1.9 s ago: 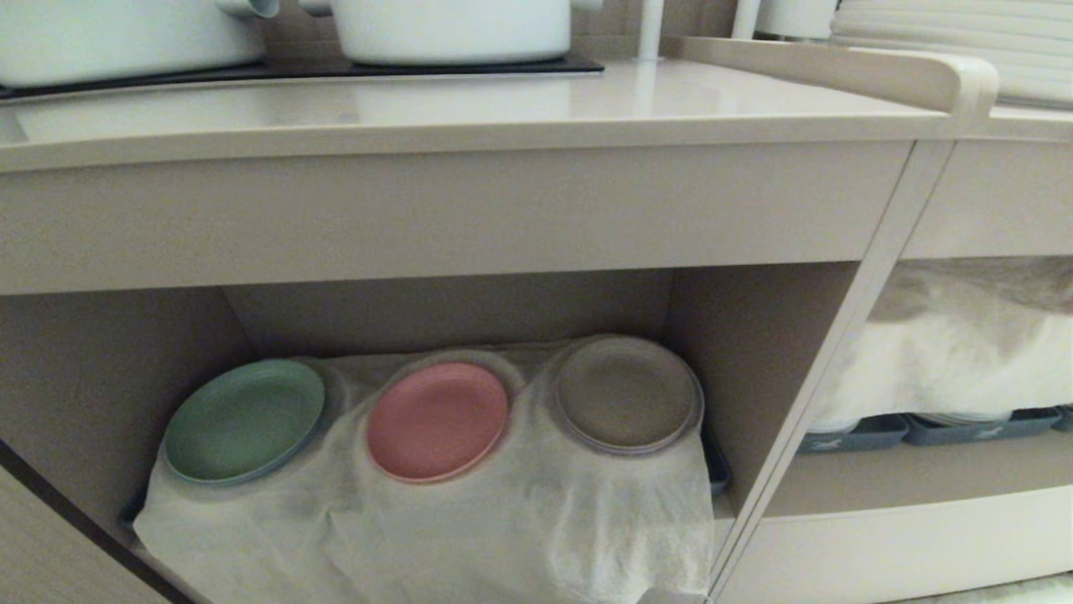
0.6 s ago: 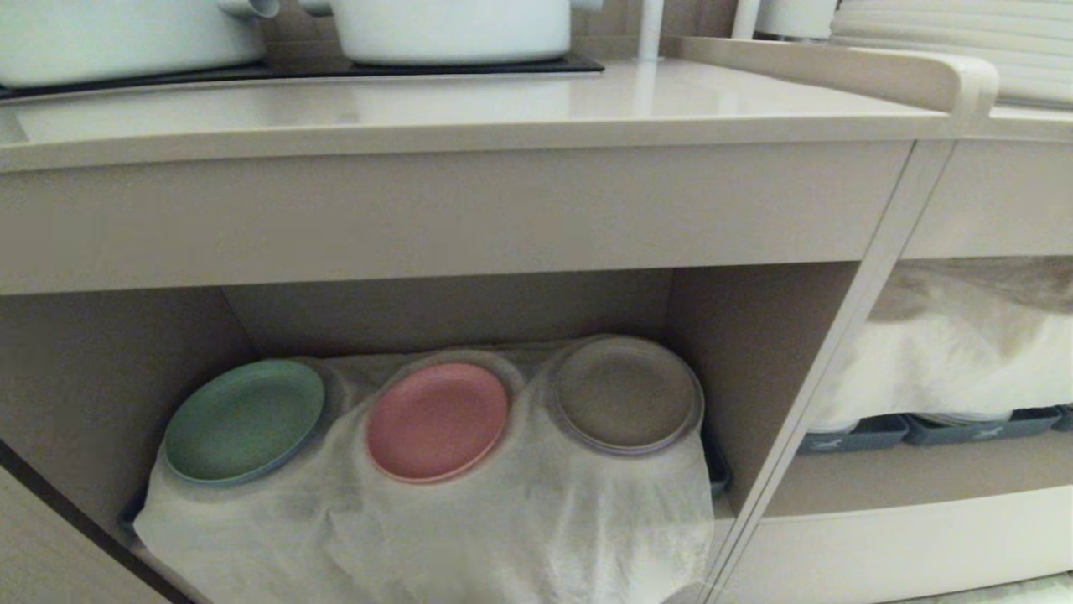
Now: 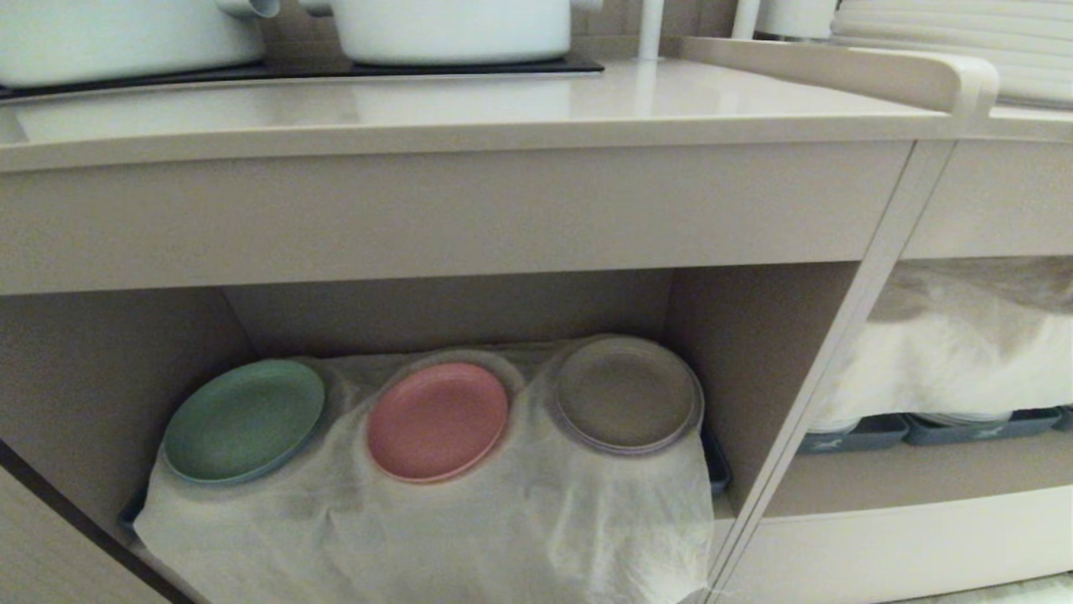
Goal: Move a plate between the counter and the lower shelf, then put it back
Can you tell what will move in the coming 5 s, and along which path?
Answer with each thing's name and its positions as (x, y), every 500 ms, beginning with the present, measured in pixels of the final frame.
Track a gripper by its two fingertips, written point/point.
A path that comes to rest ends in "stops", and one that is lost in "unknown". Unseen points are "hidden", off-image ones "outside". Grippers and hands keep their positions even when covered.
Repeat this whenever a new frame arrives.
robot's left gripper: outside outside outside outside outside outside (307, 570)/(309, 569) (344, 507)/(346, 507) (362, 482)/(364, 481) (371, 482)/(378, 479) (351, 481)/(398, 464)

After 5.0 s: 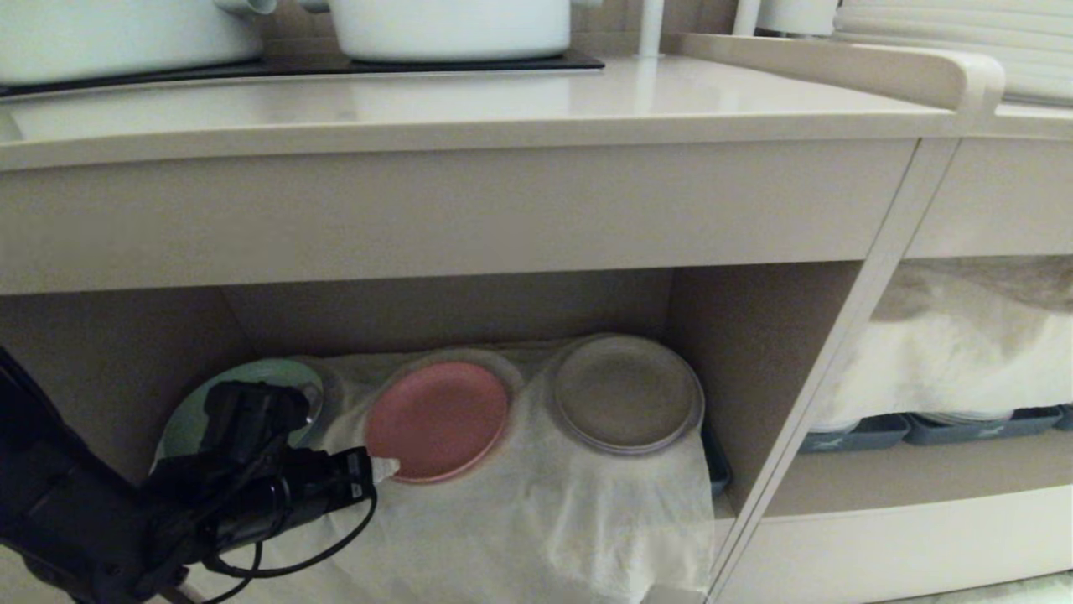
robot's left gripper: (351, 481)/(398, 464) (347, 467)/(410, 445) (350, 468)/(417, 444) (355, 465)/(424, 441) (358, 464)/(427, 440) (359, 464)/(429, 440) (373, 456)/(417, 441) (393, 451)/(395, 451) (391, 453)/(393, 452) (383, 461)/(385, 460) (380, 459)/(382, 458)

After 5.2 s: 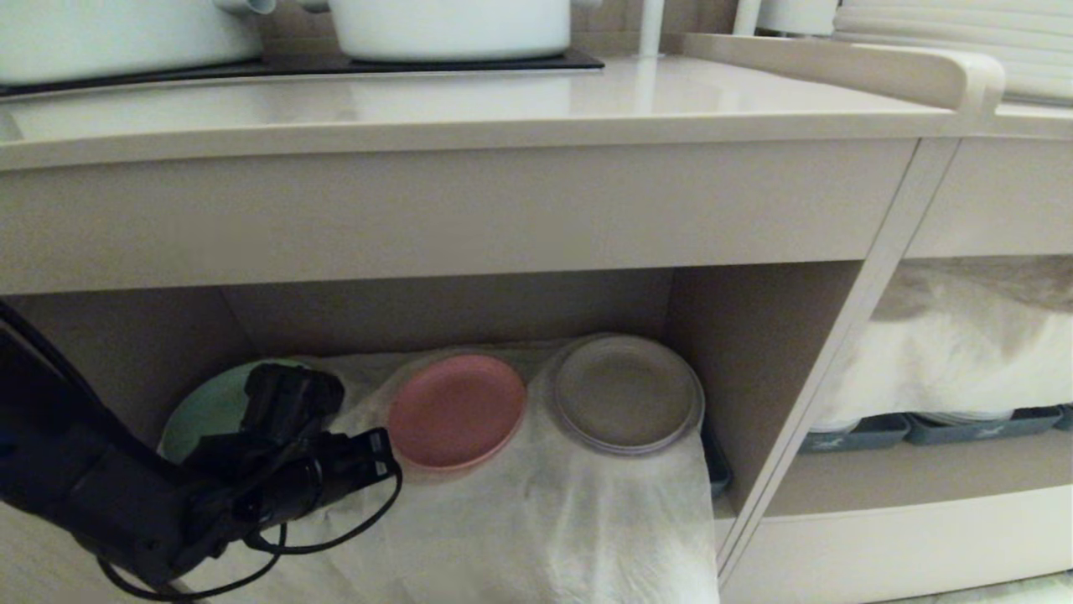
pink plate: (456, 411) (456, 411) (456, 411) (456, 411) (456, 411) (456, 411) (456, 411) (460, 414) (470, 421) (481, 429) (479, 445)
robot's left gripper: (386, 459)/(389, 458) (386, 463)/(405, 456) (371, 464)/(423, 443) (374, 454)/(436, 429) (370, 460)/(436, 434) (382, 451)/(448, 425) (386, 454)/(453, 428) (399, 452)/(441, 435) (418, 445)/(422, 443) stops

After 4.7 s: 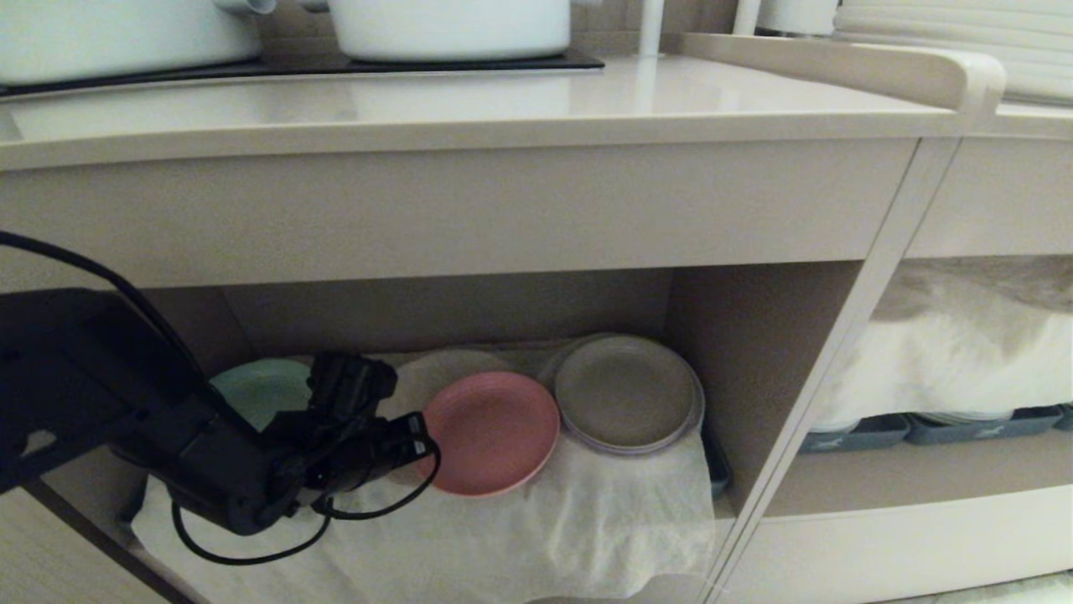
pink plate: (486, 433) (474, 455) (461, 476) (437, 505) (413, 533) (389, 562) (362, 589) (340, 602) (334, 602) (330, 602) (324, 602)
robot's left gripper: (415, 443)/(418, 442) (401, 458)/(405, 457) (381, 481)/(385, 479) (352, 510)/(356, 508) (322, 543)/(326, 541) (288, 580)/(293, 577) outside outside outside outside outside

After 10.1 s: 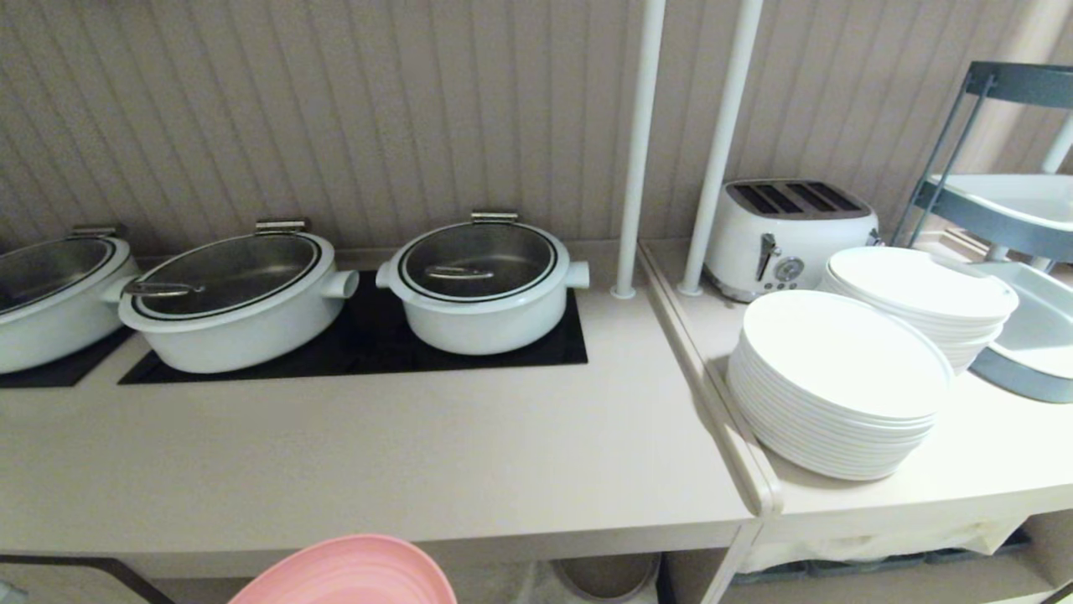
pink plate: (334, 602) (334, 602) (335, 602) (343, 595) (365, 566) (387, 538) (407, 500) (425, 462) (439, 446) (449, 444) (452, 448)
robot's left gripper: outside outside outside outside outside (271, 559)/(275, 556) (302, 508)/(306, 505) (333, 465)/(337, 462) (362, 447)/(366, 444) (371, 455)/(374, 453) (376, 450)/(380, 448)

